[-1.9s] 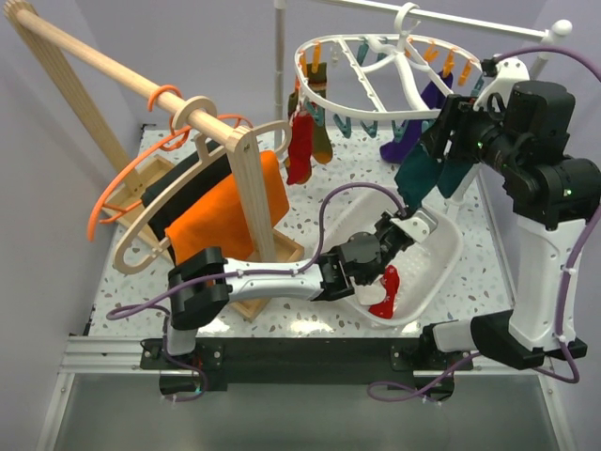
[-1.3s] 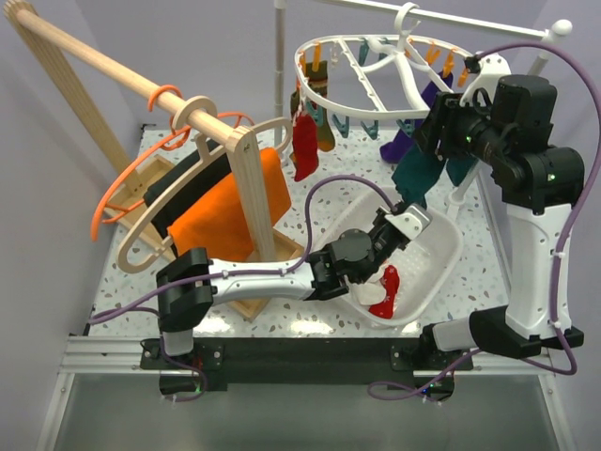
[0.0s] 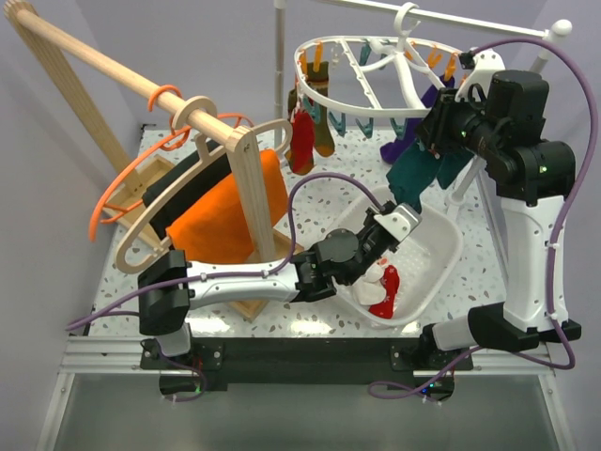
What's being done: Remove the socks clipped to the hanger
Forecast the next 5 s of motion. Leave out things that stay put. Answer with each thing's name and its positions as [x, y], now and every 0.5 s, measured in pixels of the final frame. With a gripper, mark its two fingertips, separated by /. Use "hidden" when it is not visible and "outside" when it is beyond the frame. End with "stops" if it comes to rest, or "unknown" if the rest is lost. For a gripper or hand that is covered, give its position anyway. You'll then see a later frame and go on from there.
teal sock: [414, 175] [411, 178] [409, 181] [409, 183] [406, 187] [396, 209] [383, 248] [381, 276] [384, 281] [384, 279] [383, 277]
robot's left gripper: [413, 203]/[413, 203] [409, 211]/[409, 211] [409, 214]/[409, 214] [409, 214]/[409, 214] [406, 216]/[406, 216] [393, 229]/[393, 229] [392, 234]/[392, 234] [383, 237]/[402, 261] [398, 226]/[418, 249] [391, 211]/[412, 232] [383, 213]/[403, 236]
robot's right gripper: [418, 128]/[428, 128] [415, 130]/[425, 130] [410, 130]/[427, 130] [411, 129]/[424, 129] [414, 128]/[420, 128] [414, 127]/[420, 127] [410, 127]/[417, 127] [409, 127]/[417, 127] [403, 130]/[420, 129] [406, 146]/[436, 146] [435, 171]/[472, 175]

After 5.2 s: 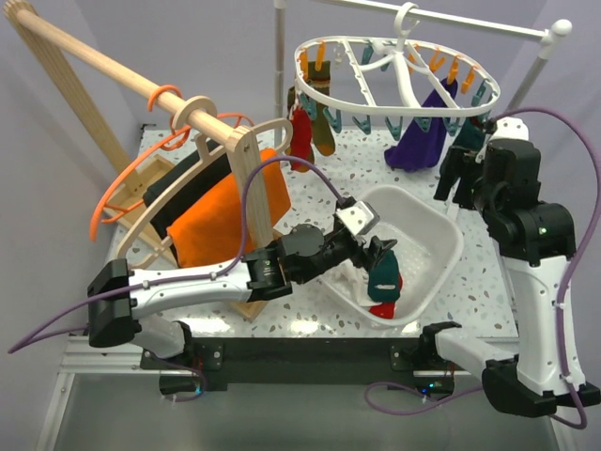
white oval clip hanger: [397, 77] [397, 77] [397, 77] [400, 78] [401, 79] [396, 77] [393, 78] [391, 78] [387, 75] stops
teal sock: [462, 153] [461, 154] [462, 153] [464, 144] [466, 148] [456, 163] [450, 169] [444, 171] [439, 171] [436, 172] [429, 179]
red Christmas sock: [300, 139] [300, 138] [300, 138] [302, 142] [308, 150] [296, 129] [295, 123] [298, 122] [297, 116] stops
olive striped sock: [299, 130] [299, 130] [299, 129] [299, 133] [302, 138] [297, 124] [305, 120] [309, 117] [309, 110] [306, 112] [303, 113]
robot's left gripper: [377, 217]/[396, 240] [378, 229]/[395, 254] [377, 231]/[393, 257] [377, 233]/[393, 258] [392, 237]/[408, 260] [408, 232]/[435, 263] [420, 212]/[438, 227] [425, 218]/[425, 218] stops
robot's right gripper: [442, 181]/[481, 187] [451, 185]/[485, 195] [458, 151]/[486, 159] [457, 153]/[459, 154] [465, 155]/[465, 155] [450, 182]/[450, 182] [440, 194]/[440, 194] [437, 181]/[454, 185] [449, 128]/[473, 135] [454, 121]/[472, 124] [456, 118]/[470, 119]

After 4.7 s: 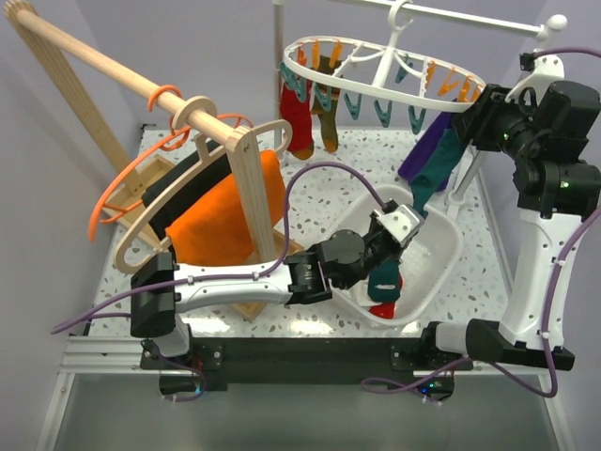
white oval clip hanger: [384, 74] [383, 73] [384, 75] [388, 76] [395, 75] stops
teal sock: [436, 172] [425, 183] [407, 236] [404, 260] [403, 268] stops
red Christmas sock: [297, 116] [291, 115] [294, 115] [294, 125] [302, 140] [317, 153] [337, 166] [343, 168] [337, 164] [330, 167] [344, 181]
olive striped sock: [301, 114] [303, 113] [306, 114] [302, 120] [298, 135] [304, 151] [315, 162] [318, 167] [316, 164] [308, 160] [309, 160]
robot's left gripper: [421, 219]/[421, 219] [423, 222]/[423, 222] [415, 234]/[417, 237] [406, 236]/[421, 256] [397, 236]/[418, 268] [383, 230]/[406, 261] [362, 211]/[388, 238] [318, 189]/[350, 211] [302, 189]/[334, 209] [300, 194]/[332, 213] [315, 202]/[346, 222]
robot's right gripper: [455, 118]/[473, 120] [462, 117]/[466, 117] [464, 118]/[469, 119] [465, 122]/[486, 127] [473, 121]/[507, 132] [483, 169]/[519, 184] [414, 214]/[442, 219] [348, 229]/[371, 224] [316, 204]/[337, 198] [326, 186]/[326, 186] [341, 205]/[342, 205]

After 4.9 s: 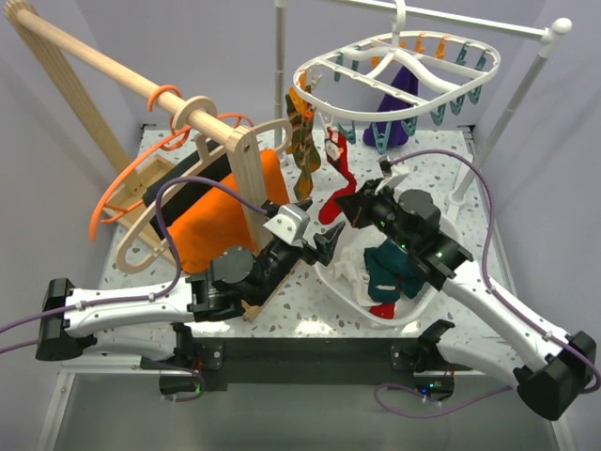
red Christmas sock: [338, 176] [368, 204] [378, 212] [381, 211] [377, 203] [373, 203] [371, 207] [371, 206] [372, 205] [376, 206] [378, 207]
olive striped sock: [305, 157] [325, 173] [335, 181] [328, 173] [332, 182] [330, 182] [328, 180] [327, 178] [331, 176] [335, 176] [338, 176]
robot's left gripper: [313, 201]/[344, 221] [329, 210]/[360, 232] [328, 214]/[360, 237] [364, 244]/[388, 277] [383, 254]/[383, 254] [381, 253]/[382, 253] [379, 260]/[379, 260] [381, 263]/[381, 263] stops
robot's right gripper: [337, 199]/[337, 199] [363, 233]/[363, 233] [376, 241]/[376, 241] [379, 240]/[379, 240] [377, 241]/[380, 240] [361, 189]/[387, 183] [346, 161]/[375, 153] [348, 142]/[369, 137] [346, 142]/[366, 137] [352, 144]/[375, 139] [359, 145]/[382, 141]

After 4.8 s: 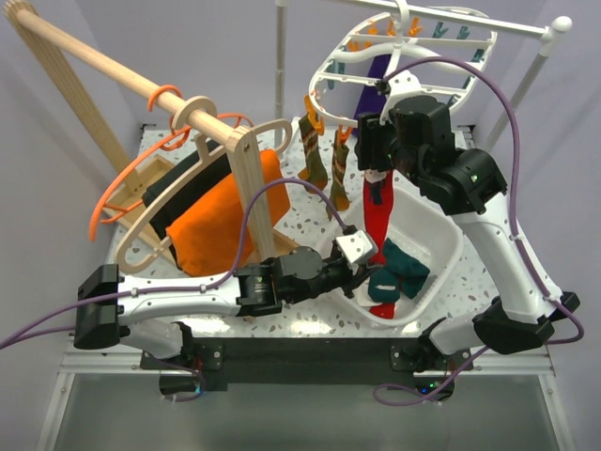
white oval clip hanger: [404, 69] [403, 67] [404, 67] [404, 69] [401, 71] [400, 71] [400, 72] [400, 71] [400, 71] [398, 76] [403, 83]
red Christmas sock: [377, 208] [378, 207] [381, 235] [390, 278] [395, 280] [394, 286] stops
olive striped sock: [338, 178] [336, 174] [336, 174] [341, 181] [347, 183] [348, 184] [349, 185] [356, 186] [367, 195] [375, 211] [378, 220]
robot's left gripper: [381, 264]/[382, 265] [383, 267]/[383, 268] [385, 270]/[385, 270] [389, 269]/[395, 280] [376, 252]/[395, 278] [334, 189]/[367, 205] [345, 187]/[355, 190] [348, 184]/[348, 184] [369, 198]/[369, 198] [381, 225]/[381, 225] [383, 234]/[383, 234]
robot's right gripper: [358, 147]/[381, 142] [358, 142]/[377, 138] [368, 136]/[375, 135] [380, 145]/[387, 144] [391, 145]/[397, 144] [387, 144]/[393, 143] [386, 144]/[392, 143] [390, 146]/[396, 146] [395, 145]/[407, 144] [399, 154]/[425, 152] [402, 169]/[433, 167]

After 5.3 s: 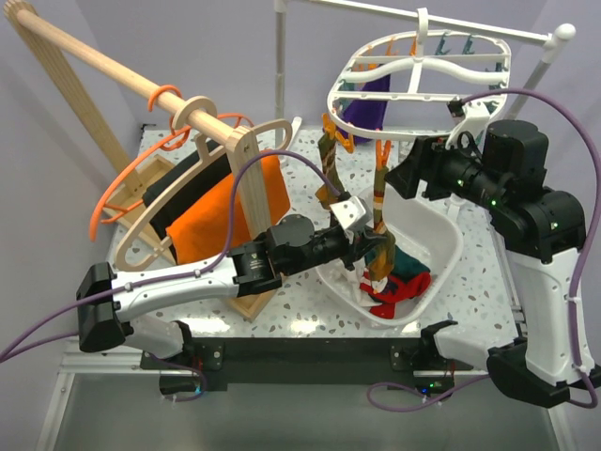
olive striped sock: [380, 225] [376, 224] [371, 224] [367, 217] [368, 215] [376, 219] [386, 223] [392, 225] [395, 227] stops
robot's left gripper: [385, 237]/[385, 237] [380, 230]/[380, 230] [374, 224]/[375, 224] [372, 223]/[372, 223] [373, 224]/[373, 224] [377, 228]/[377, 228] [394, 235]/[394, 235] [399, 237]/[399, 237] [401, 238]/[401, 239] stops
robot's right gripper: [388, 175]/[414, 171] [377, 193]/[410, 188] [371, 214]/[401, 208] [363, 189]/[387, 190] [353, 162]/[353, 174] [386, 170]/[405, 167] [385, 173]/[405, 174] [384, 171]/[404, 169] [377, 167]/[397, 165] [383, 162]/[404, 160] [384, 156]/[405, 154]

